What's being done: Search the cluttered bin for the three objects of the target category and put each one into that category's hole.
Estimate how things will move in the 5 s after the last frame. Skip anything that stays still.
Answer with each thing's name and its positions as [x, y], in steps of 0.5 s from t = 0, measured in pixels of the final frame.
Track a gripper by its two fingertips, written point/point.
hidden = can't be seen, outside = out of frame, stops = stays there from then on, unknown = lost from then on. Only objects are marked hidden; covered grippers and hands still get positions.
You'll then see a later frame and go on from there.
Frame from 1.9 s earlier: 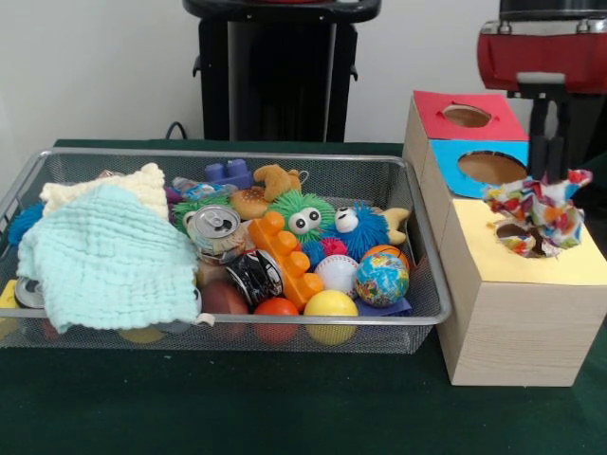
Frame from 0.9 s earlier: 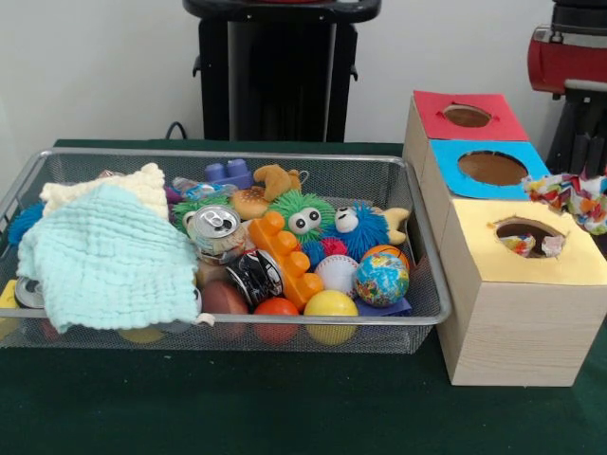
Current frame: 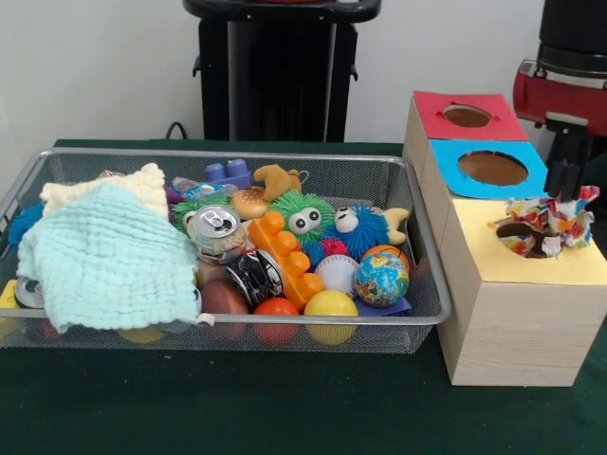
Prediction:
crumpled multicolored paper: [555, 219] [536, 218] [528, 223] stops
gripper: [554, 193]/[554, 193] [530, 195]/[530, 195] [513, 202]/[513, 202] [526, 213]/[487, 199] [524, 199]/[483, 186] [550, 165]/[504, 154] [534, 143]/[534, 143] [497, 170]/[497, 170] [487, 204]/[487, 204] [506, 195]/[506, 195] [527, 175]/[527, 175]

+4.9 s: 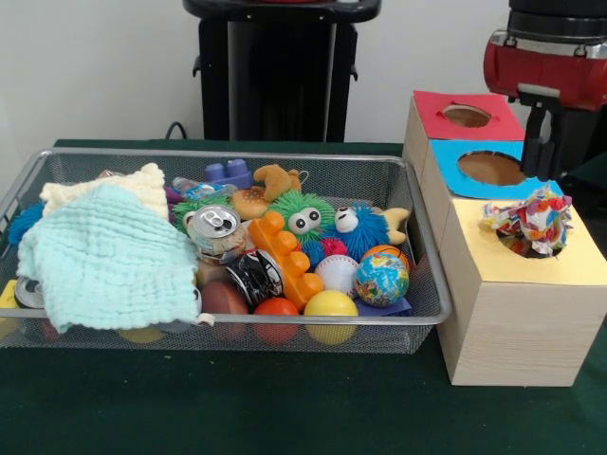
crumpled multicolored paper: [530, 221] [530, 221] [530, 221] [529, 223] [523, 228] [522, 232] [521, 239] [521, 246] [518, 242] stops
gripper: [527, 175]/[527, 175] [536, 175]/[536, 175] [546, 175]/[546, 175] [545, 191]/[545, 191] [519, 206]/[519, 206] [519, 213]/[519, 213] [527, 269]/[527, 269] [520, 296]/[520, 296] [526, 290]/[526, 290] [541, 236]/[541, 236] [573, 193]/[573, 193]

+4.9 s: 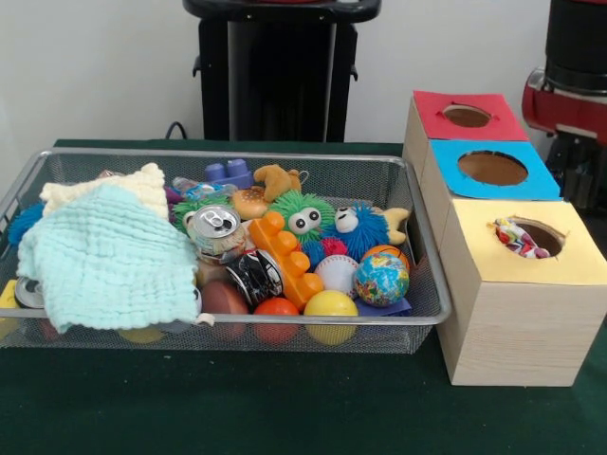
gripper: [577, 189]/[577, 189] [561, 205]/[561, 205] [529, 219]/[529, 219] [523, 222]/[523, 222] [511, 239]/[511, 239] [503, 253]/[503, 253] [503, 253]/[503, 253] [515, 244]/[515, 244] [534, 245]/[534, 245] [532, 251]/[532, 251] [528, 253]/[528, 253]

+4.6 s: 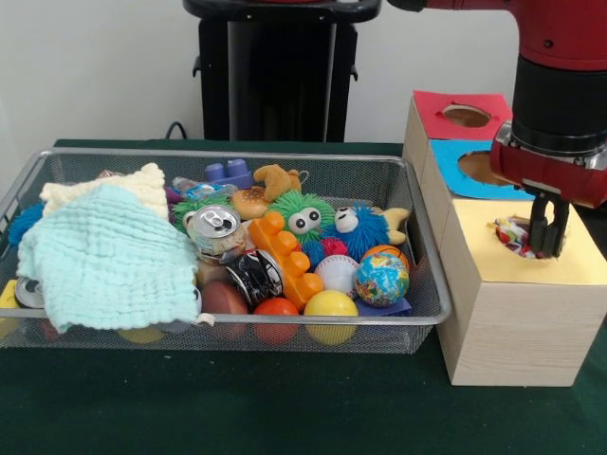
gripper: [534, 250]/[534, 250] [529, 253]/[529, 253] [526, 256]/[526, 256] [527, 256]/[527, 256] [520, 251]/[520, 251] [507, 246]/[507, 246] [497, 257]/[497, 257] [501, 253]/[501, 253] [533, 197]/[533, 197] [516, 155]/[516, 155] [424, 150]/[424, 150]

